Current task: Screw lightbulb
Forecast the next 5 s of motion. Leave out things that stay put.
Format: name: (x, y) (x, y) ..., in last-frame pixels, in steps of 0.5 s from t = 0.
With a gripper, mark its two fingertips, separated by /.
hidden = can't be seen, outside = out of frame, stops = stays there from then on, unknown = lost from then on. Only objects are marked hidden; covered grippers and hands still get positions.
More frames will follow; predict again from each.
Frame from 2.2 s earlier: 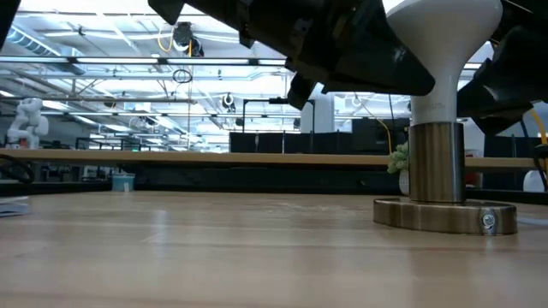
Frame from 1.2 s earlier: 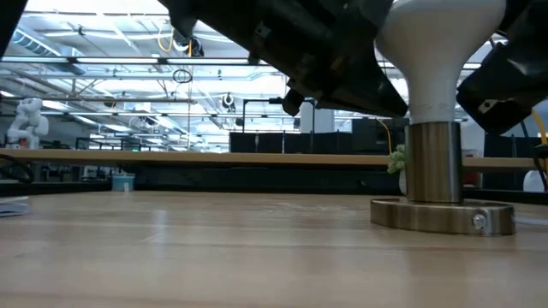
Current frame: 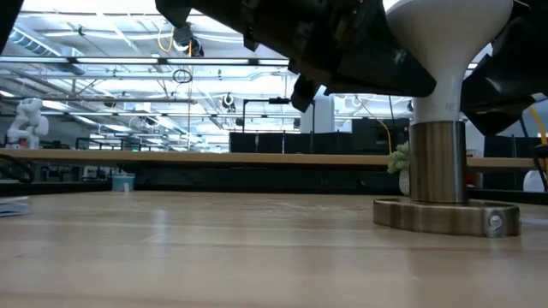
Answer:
white lightbulb: (444, 48) (436, 49) (440, 48) (445, 44) (448, 38) (455, 32) stops
brushed metal lamp base: (442, 186) (439, 186) (443, 186) (451, 186) (456, 185) (458, 186) (466, 188) stops
robot's left gripper: (425, 91)/(425, 91) (409, 107)/(409, 107) (404, 113)/(404, 113) (422, 96)/(422, 96) (416, 104)/(416, 104) (408, 108)/(408, 108) (378, 132)/(378, 132) (353, 136)/(353, 136) (343, 83)/(343, 83) (299, 47)/(299, 47) (285, 20)/(285, 20)
robot's right gripper: (446, 101)/(446, 101) (465, 97)/(465, 97) (476, 111)/(476, 111) (446, 107)/(446, 107) (463, 93)/(463, 93) (471, 87)/(471, 87) (544, 170)/(544, 170) outside (543, 71)/(543, 71) (524, 70)/(524, 70) (532, 97)/(532, 97)

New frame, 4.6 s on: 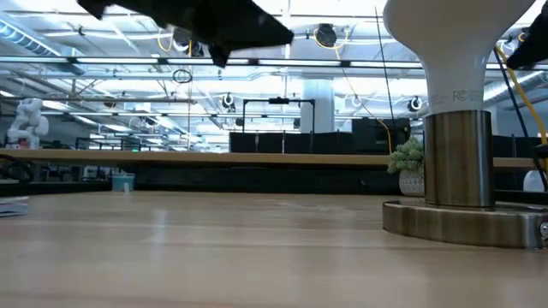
white lightbulb: (458, 31) (458, 31) (458, 31) (458, 31) (458, 31) (458, 31) (458, 31) (465, 34) (466, 39) (460, 45) (456, 46)
robot's left gripper: (294, 42)/(294, 42) (286, 26)/(286, 26) (318, 53)/(318, 43) (322, 81)/(324, 71) (391, 107)/(397, 99) (381, 152)/(386, 146) (414, 189)/(424, 188) (415, 220)/(425, 221) (414, 222)/(424, 222) (413, 223)/(423, 224) (409, 228)/(419, 230)
robot's right gripper: (512, 64)/(512, 64) (541, 114)/(541, 114) (543, 108)/(542, 108) (529, 88)/(519, 99) (536, 62)/(521, 80) (536, 70)/(521, 88) (534, 62)/(520, 82) (534, 55)/(519, 77) (492, 94)/(491, 95) (478, 107)/(478, 107) (484, 128)/(484, 128)

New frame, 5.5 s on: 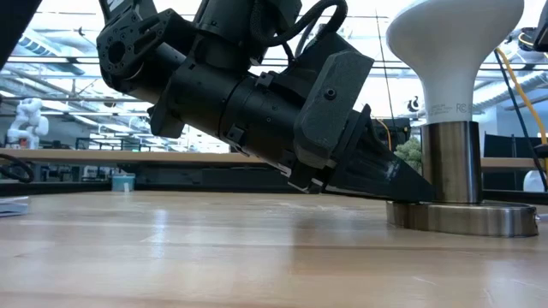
white lightbulb: (452, 48) (453, 48) (454, 48) (451, 49) (448, 50) (459, 38) (439, 44) (426, 62) stops
brushed metal lamp base: (456, 187) (458, 187) (459, 187) (455, 187) (455, 187) (497, 181) (462, 172) (429, 185) stops
robot's left gripper: (411, 225)/(420, 226) (413, 223)/(422, 224) (413, 223)/(422, 224) (409, 220)/(419, 220) (397, 235)/(405, 235) (383, 230)/(390, 230) (367, 190)/(371, 190) (374, 166)/(378, 165) (372, 166)/(376, 165) (370, 158)/(374, 158) (384, 135)/(389, 133)
robot's right gripper: outside (490, 88)/(486, 104) (459, 106)/(458, 126) (420, 100)/(426, 111) (430, 116)/(431, 121) (453, 97)/(443, 106) (426, 95)/(423, 100) (425, 99)/(423, 109) (490, 77)/(482, 102) (495, 75)/(494, 77) (449, 78)/(449, 78)

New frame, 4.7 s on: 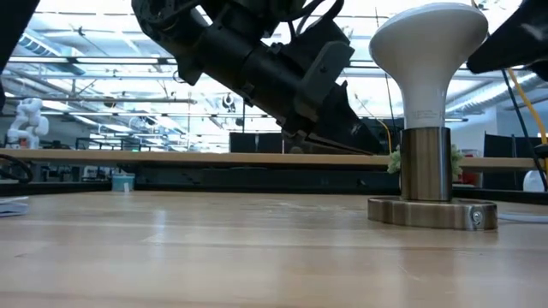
white lightbulb: (426, 62) (424, 63) (425, 65) (421, 63) (418, 61) (424, 60) (422, 61) (427, 58) (431, 56) (431, 57) (435, 53)
brushed metal lamp base: (429, 185) (427, 185) (428, 185) (426, 185) (423, 185) (429, 185) (428, 185) (432, 185) (437, 185) stops
robot's left gripper: (373, 152)/(377, 151) (389, 129)/(393, 127) (399, 122)/(403, 119) (388, 123)/(393, 121) (402, 110)/(406, 107) (393, 134)/(397, 132) (394, 120)/(398, 118) (405, 110)/(410, 106) (401, 120)/(405, 117) (392, 129)/(396, 126) (410, 106)/(414, 101)
robot's right gripper: (472, 65)/(471, 67) (444, 85)/(444, 85) (445, 92)/(445, 92) (447, 92)/(447, 92) (440, 101)/(440, 101) (462, 120)/(462, 120) (450, 96)/(450, 96) (442, 110)/(442, 110) (455, 117)/(455, 117) (461, 82)/(461, 82) (457, 101)/(457, 101)

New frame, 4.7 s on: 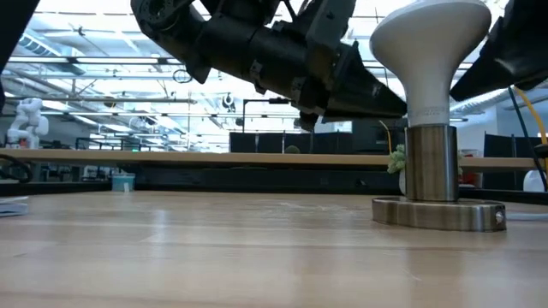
white lightbulb: (430, 57) (438, 51) (442, 47) (439, 47) (437, 47) (436, 48) (435, 48) (435, 48) (434, 48) (430, 44) (436, 29)
brushed metal lamp base: (436, 185) (444, 185) (449, 186) (449, 186) (449, 186) (448, 186) (447, 186) (447, 186) (446, 186) (444, 181) (449, 167)
robot's left gripper: (401, 115)/(405, 111) (419, 95)/(423, 89) (385, 148)/(389, 145) (408, 108)/(412, 103) (423, 89)/(427, 81) (401, 127)/(405, 122) (401, 129)/(408, 118) (405, 112)/(430, 79) (407, 97)/(434, 64) (413, 85)/(436, 55) (417, 77)/(434, 53)
robot's right gripper: (454, 95)/(454, 95) (454, 104)/(454, 104) (464, 107)/(464, 107) (460, 102)/(460, 102) (445, 112)/(445, 112) (446, 113)/(446, 113) (446, 112)/(446, 112) (446, 111)/(446, 111) (445, 111)/(445, 111) (443, 108)/(443, 108) (462, 120)/(462, 120)

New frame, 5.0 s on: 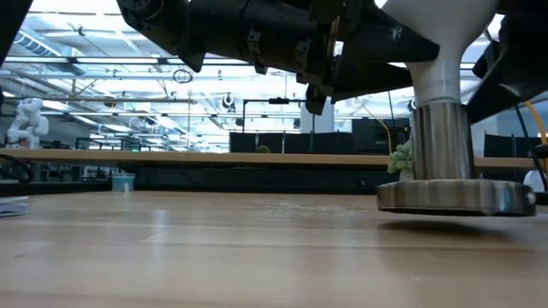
white lightbulb: (436, 29) (439, 38) (442, 45) (437, 47) (436, 47) (452, 37) (455, 34) (446, 43) (389, 133) (336, 167) (290, 173)
brushed metal lamp base: (449, 167) (450, 178) (451, 187) (446, 186) (446, 186) (466, 187) (470, 187) (469, 187) (488, 187) stops
robot's left gripper: (417, 77)/(434, 53) (405, 113)/(421, 96) (395, 125)/(410, 114) (396, 113)/(410, 104) (406, 103)/(416, 94) (409, 104)/(419, 93) (403, 110)/(414, 101) (415, 92)/(426, 79) (411, 104)/(421, 92) (401, 123)/(410, 113) (378, 109)/(385, 100)
robot's right gripper: (462, 120)/(462, 120) (487, 130)/(487, 130) (518, 119)/(518, 119) (470, 90)/(470, 90) (459, 98)/(459, 98) (457, 107)/(457, 107) (499, 67)/(499, 67) (468, 96)/(468, 96) (499, 120)/(499, 120) (510, 118)/(510, 118) (517, 114)/(517, 114)

